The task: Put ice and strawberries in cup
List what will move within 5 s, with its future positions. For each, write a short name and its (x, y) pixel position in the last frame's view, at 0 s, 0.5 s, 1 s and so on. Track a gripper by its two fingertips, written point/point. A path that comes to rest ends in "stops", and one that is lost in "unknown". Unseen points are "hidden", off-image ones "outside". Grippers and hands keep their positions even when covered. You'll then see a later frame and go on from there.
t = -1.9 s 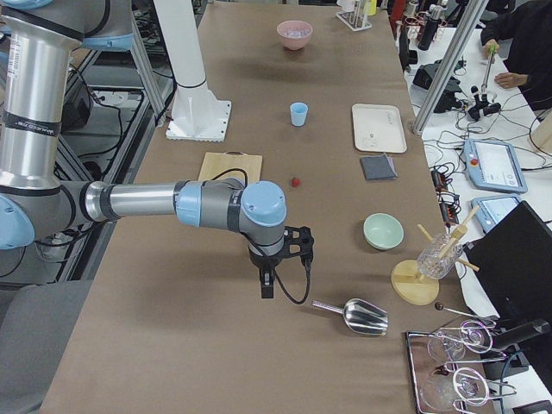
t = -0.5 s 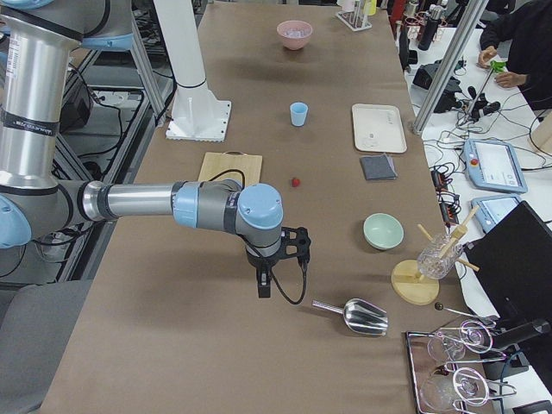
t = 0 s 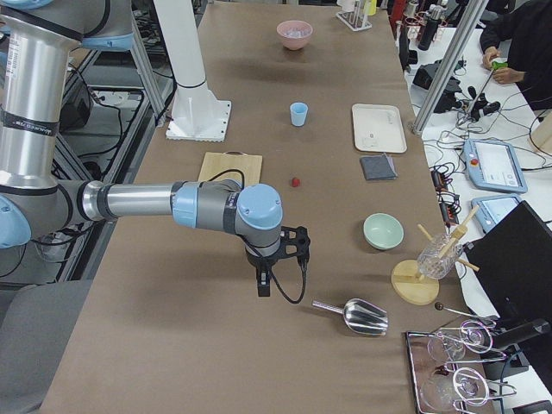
robot's left gripper: outside outside (300, 1)/(298, 8) (299, 9)/(297, 16) (297, 18)/(295, 24) (294, 22)/(292, 27) (293, 25)/(290, 30) (292, 27)/(289, 32) stops

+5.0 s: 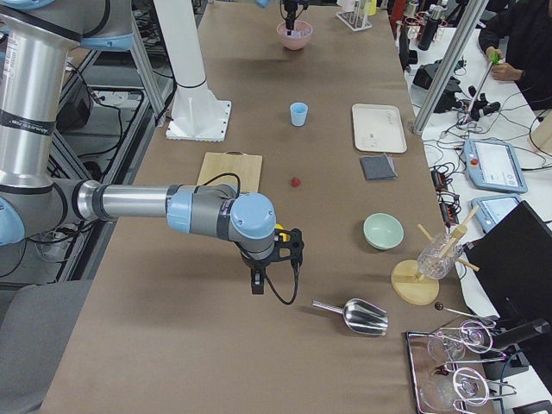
robot's left gripper: (291, 30)/(288, 35) (290, 30)/(288, 35) (290, 31)/(288, 36) (290, 32)/(289, 35) (291, 30)/(290, 33) (292, 25)/(292, 26) (296, 24)/(296, 24) (299, 22)/(298, 26) (298, 28)/(295, 32) (297, 33)/(293, 37) (296, 34)/(291, 37)

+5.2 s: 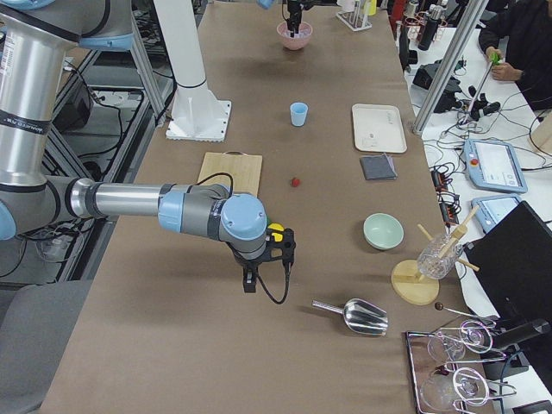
clear ice cube: (292, 35) (292, 35) (292, 35) (292, 35) (292, 35) (291, 34) (291, 33) (292, 34) (300, 41) (303, 54) (298, 78)
robot's left gripper: (295, 34)/(291, 37) (293, 34)/(288, 37) (293, 34)/(288, 37) (294, 34)/(288, 37) (293, 35)/(288, 38) (292, 36)/(289, 38) (290, 36)/(288, 37) (292, 31)/(290, 32) (303, 29)/(301, 30) (303, 54)/(302, 56) (294, 85)/(293, 87)
robot's right gripper: (254, 252)/(252, 284) (254, 251)/(253, 283) (254, 251)/(253, 283) (254, 251)/(253, 283) (255, 250)/(254, 282) (255, 249)/(254, 281) (256, 247)/(255, 278) (256, 247)/(254, 278) (257, 244)/(256, 275) (270, 227)/(273, 258) (290, 204)/(295, 232)

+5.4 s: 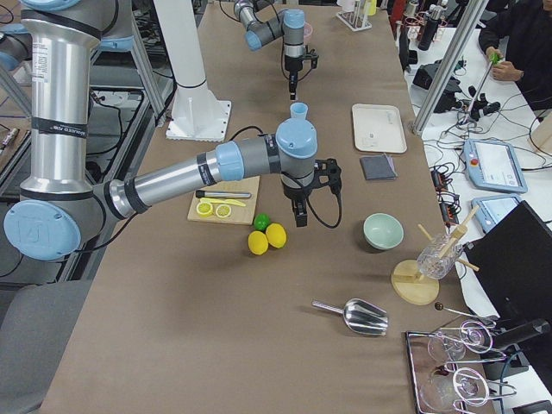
robot's left gripper: (291, 100)/(291, 102) (291, 103)/(290, 108) (303, 85)/(301, 92) (305, 58)/(302, 65) (300, 28)/(296, 36) (294, 25)/(292, 32) (292, 25)/(291, 32) (293, 28)/(293, 34) (293, 29)/(292, 35) stops
robot's right gripper: (295, 195)/(300, 222) (295, 192)/(301, 219) (295, 183)/(302, 209) (296, 172)/(301, 198) (295, 170)/(299, 196) stops

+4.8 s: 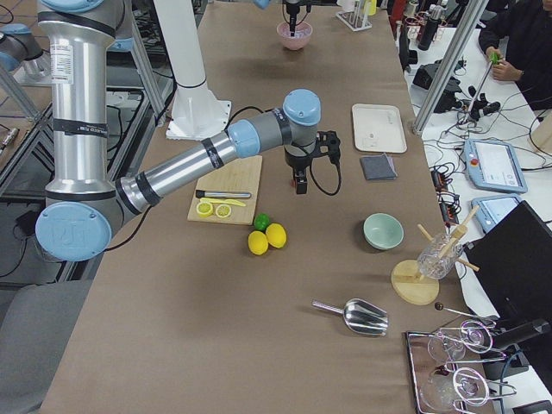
clear ice cube: (292, 36) (292, 36) (297, 31) (303, 25) (308, 24) (315, 42) hidden hidden hidden hidden hidden
robot's left gripper: (292, 31)/(291, 36) (291, 32)/(290, 37) (291, 35)/(290, 37) (294, 25)/(293, 27) (309, 18)/(308, 20) (312, 44)/(312, 47) (300, 76)/(301, 79) (298, 97)/(298, 99) (297, 98)/(298, 105) (304, 76)/(304, 86) (312, 51)/(310, 61)

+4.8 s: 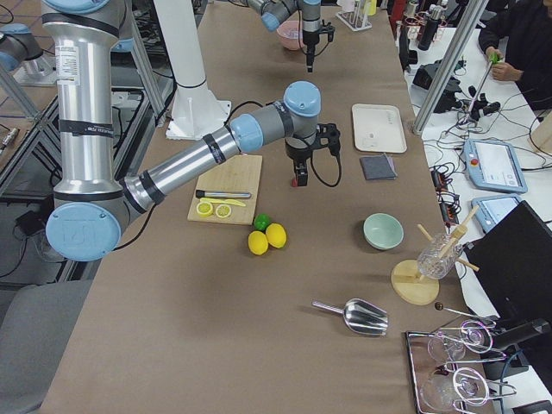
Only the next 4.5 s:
robot's left gripper: (310, 64)/(308, 74) (312, 37)/(308, 46) (298, 25)/(295, 33) (291, 25)/(288, 31) (290, 27)/(288, 33) (290, 28)/(289, 33) (289, 30)/(288, 34) stops
robot's right gripper: (296, 159)/(300, 184) (296, 160)/(300, 184) (299, 157)/(302, 181) (302, 154)/(306, 179) stops

